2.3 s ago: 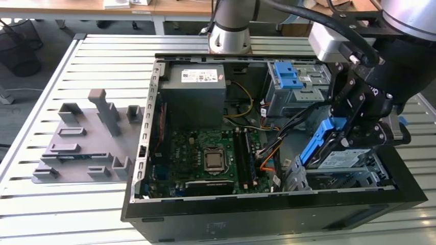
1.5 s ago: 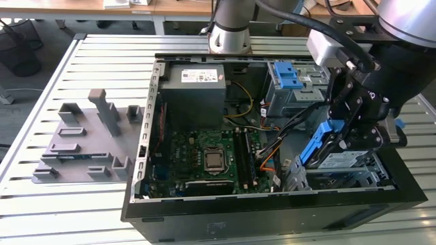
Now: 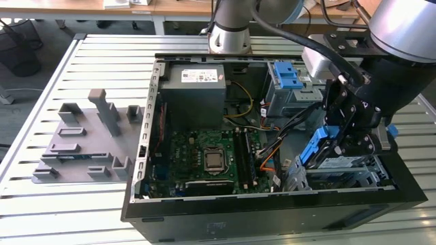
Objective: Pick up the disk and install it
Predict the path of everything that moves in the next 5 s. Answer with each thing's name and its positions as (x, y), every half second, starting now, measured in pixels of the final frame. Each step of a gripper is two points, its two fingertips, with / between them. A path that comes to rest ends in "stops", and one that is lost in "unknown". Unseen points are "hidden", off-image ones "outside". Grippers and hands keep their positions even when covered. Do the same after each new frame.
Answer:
hard disk in blue caddy: (343, 151) (341, 153) (340, 154) (339, 156) (339, 156) (339, 157) (335, 161) (324, 173) stops
gripper: (326, 139)/(333, 154) (325, 141)/(331, 156) (324, 143)/(330, 157) (323, 144)/(329, 159) (322, 145)/(328, 160) (322, 145)/(328, 160) (322, 145)/(328, 160) (322, 145)/(328, 160) (321, 142)/(330, 164) (321, 143)/(329, 163) (323, 149)/(326, 157)

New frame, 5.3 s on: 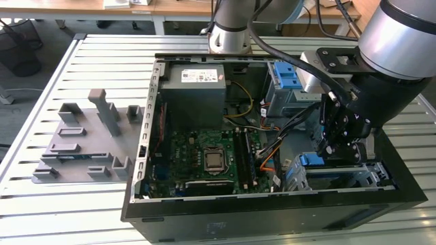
gripper: (324, 152)/(325, 154) (324, 153)/(325, 153) (324, 153)/(325, 153) (324, 153)/(324, 153) (327, 153)/(327, 153) (337, 152)/(337, 153) (342, 152)/(342, 152) (345, 149)/(345, 149) (347, 147)/(347, 147) (349, 143)/(349, 143) (349, 136)/(351, 140)

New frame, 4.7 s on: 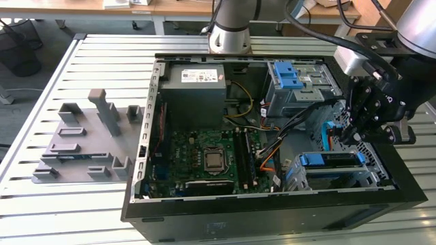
gripper: (349, 141)/(350, 141) (349, 135)/(351, 139) (348, 132)/(353, 143) (348, 132)/(353, 143) (348, 132)/(353, 142) (347, 131)/(352, 141) (346, 132)/(351, 142) (345, 134)/(350, 143) (346, 137)/(348, 140) (347, 140)/(349, 143) (349, 147)/(351, 151)

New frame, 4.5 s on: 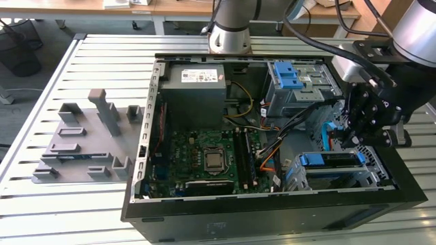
gripper: (347, 140)/(349, 143) (349, 147)/(351, 151) (348, 148)/(349, 152) (347, 150)/(348, 153) stops

